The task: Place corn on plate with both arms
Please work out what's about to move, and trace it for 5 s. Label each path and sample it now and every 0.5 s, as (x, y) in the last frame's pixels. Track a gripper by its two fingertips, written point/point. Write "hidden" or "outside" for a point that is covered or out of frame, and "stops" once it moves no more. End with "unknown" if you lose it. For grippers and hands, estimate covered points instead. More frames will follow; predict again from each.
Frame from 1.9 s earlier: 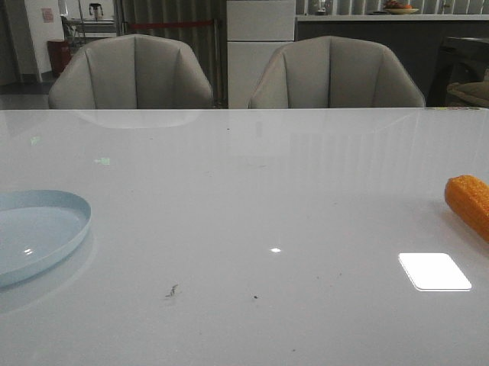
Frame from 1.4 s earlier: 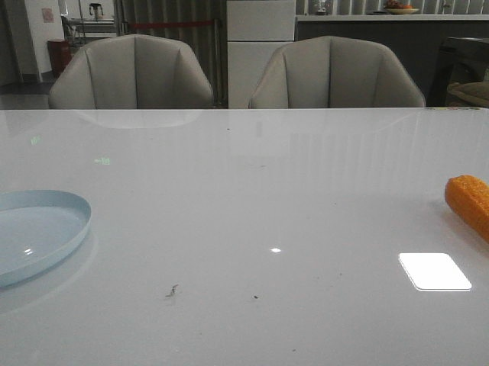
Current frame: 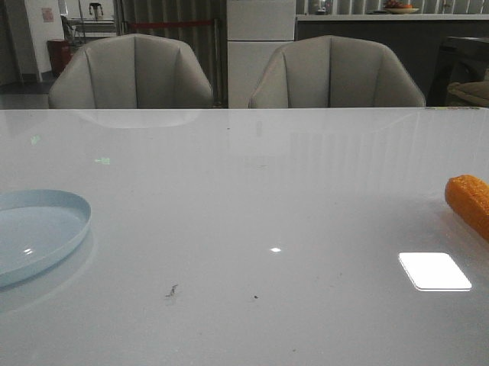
light blue plate: (6, 239) (6, 239) (6, 239) (6, 239) (6, 239) (6, 239) (8, 236) (10, 233) (27, 224) (111, 182) (200, 204)
robot's left gripper: outside outside outside outside outside outside outside outside outside (0, 168)/(10, 165) (153, 191)/(162, 189)

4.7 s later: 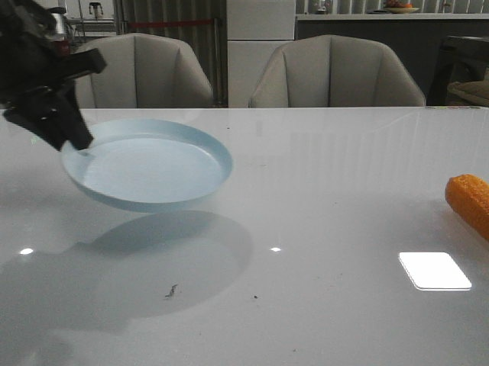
light blue plate: (147, 165) (240, 233) (236, 235) (230, 237) (225, 238) stops
orange corn cob: (481, 209) (481, 209) (481, 209) (481, 209) (481, 209) (481, 209) (481, 209) (484, 209) (445, 162) (338, 143) (247, 201)
robot's left gripper: (76, 161)/(85, 158) (171, 224)/(180, 222) (144, 219)/(167, 219) (135, 159)/(170, 162) outside outside outside outside stops
robot's right gripper: outside outside outside outside outside (482, 167)/outside (478, 208)/outside (474, 231)/outside (444, 191)/(487, 200) (300, 121)/(336, 128) (214, 220)/(252, 219)

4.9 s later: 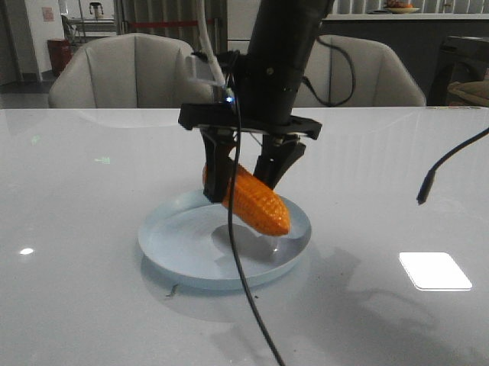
orange corn cob: (247, 197) (249, 220) stops
robot's right gripper: (214, 207)/(253, 207) (211, 235)/(257, 233) (188, 124)/(233, 126) outside outside outside outside outside stops

